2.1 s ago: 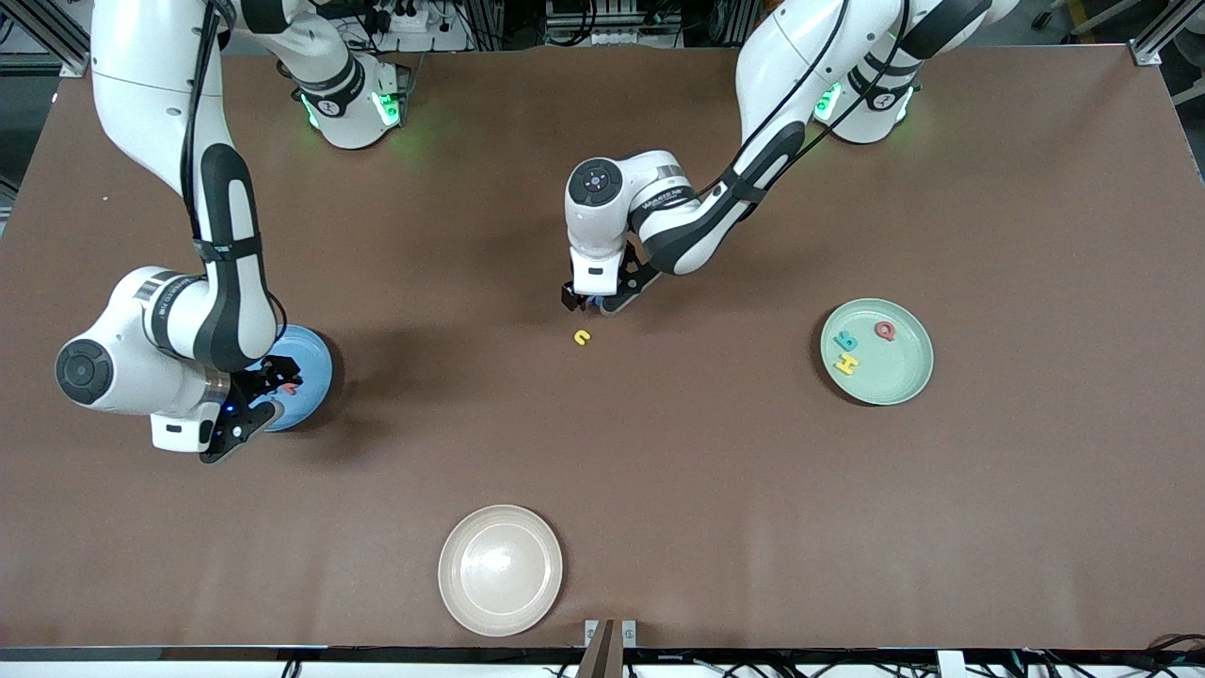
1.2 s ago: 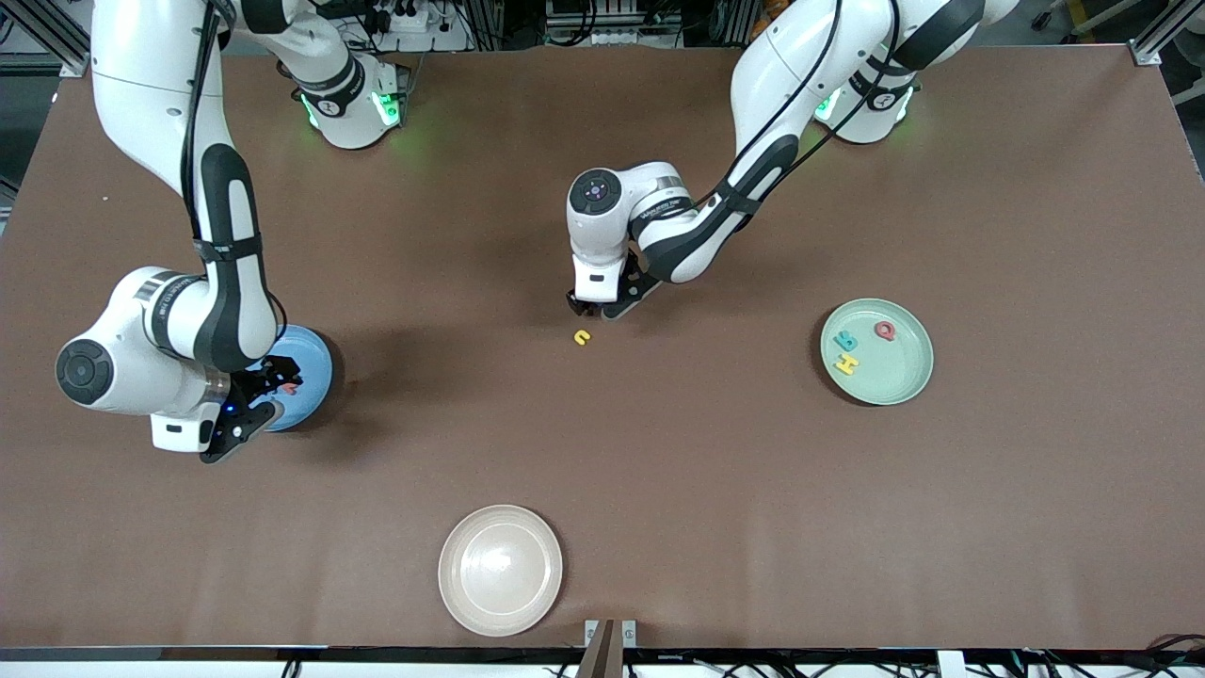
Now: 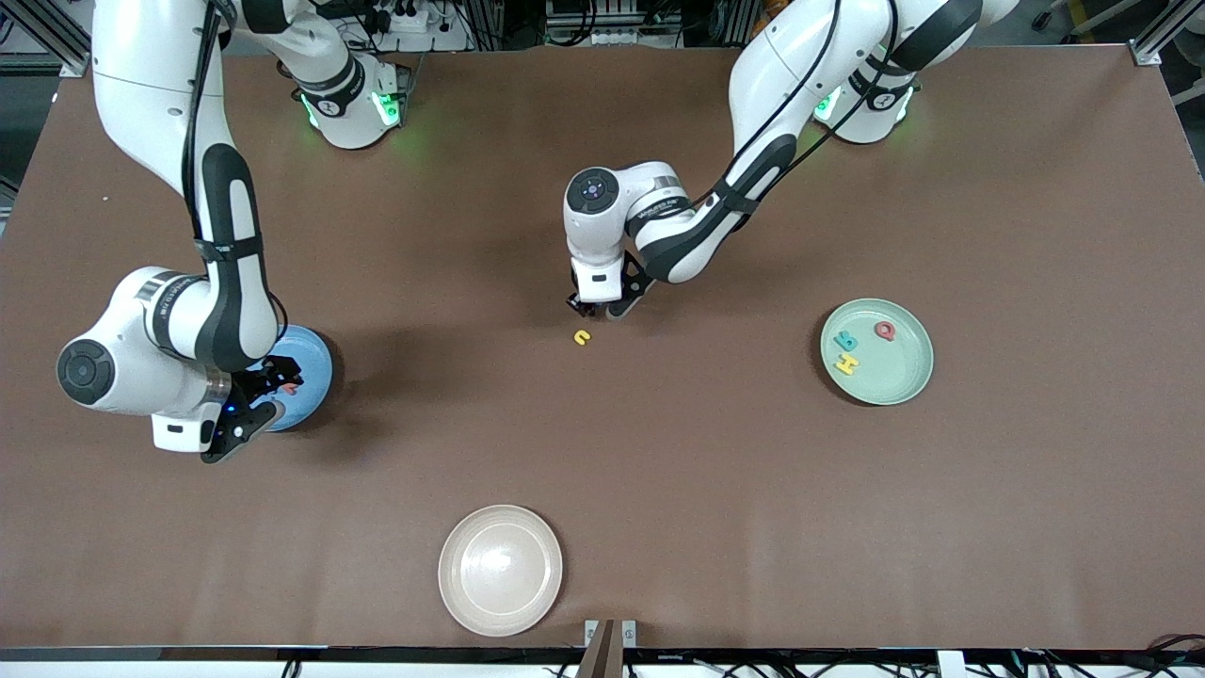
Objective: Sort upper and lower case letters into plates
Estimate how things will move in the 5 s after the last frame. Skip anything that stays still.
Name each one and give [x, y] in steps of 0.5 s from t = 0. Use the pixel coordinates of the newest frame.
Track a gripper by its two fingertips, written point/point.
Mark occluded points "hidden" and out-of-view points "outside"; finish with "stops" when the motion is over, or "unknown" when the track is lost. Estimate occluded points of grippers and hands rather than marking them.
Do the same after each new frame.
robot's left gripper: [588, 312]/[607, 291] [582, 310]/[598, 292] [584, 311]/[598, 299] [589, 315]/[602, 305] [615, 319]/[630, 309] [729, 342]/[746, 333] [834, 346]/[854, 343] [881, 351]/[900, 350] [868, 354]/[907, 352] [877, 360]/[936, 358] [908, 337]/[978, 338]
robot's right gripper: [257, 413]/[298, 380] [257, 413]/[298, 380] [260, 414]/[301, 381] [284, 414]/[327, 382] [319, 411]/[360, 378] [404, 395]/[440, 355] [513, 355]/[549, 318] [542, 350]/[577, 317] [561, 354]/[594, 320] stops

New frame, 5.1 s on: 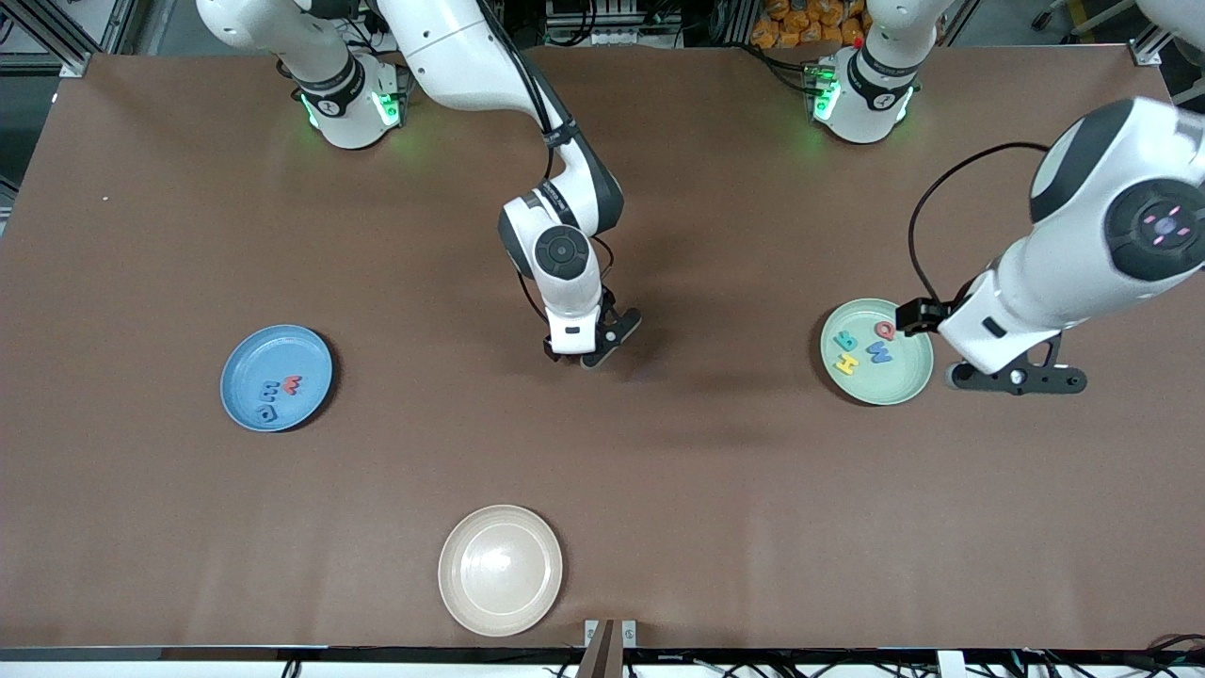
robot's left gripper: [909, 332]/[981, 334] [932, 320]/[1006, 327] [935, 314]/[1016, 323] [1000, 304]/[1083, 306] [1009, 300]/[1091, 300] [998, 298]/[1076, 299] stops
robot's right gripper: [566, 351]/[599, 318] [565, 350]/[597, 318] [578, 342]/[587, 332] [571, 350]/[581, 340] [461, 386]/[474, 378] [298, 402]/[312, 394] [248, 377]/[260, 369] [218, 383]/[254, 365] [120, 370]/[176, 346] [52, 299]/[121, 279] [8, 269]/[81, 254]

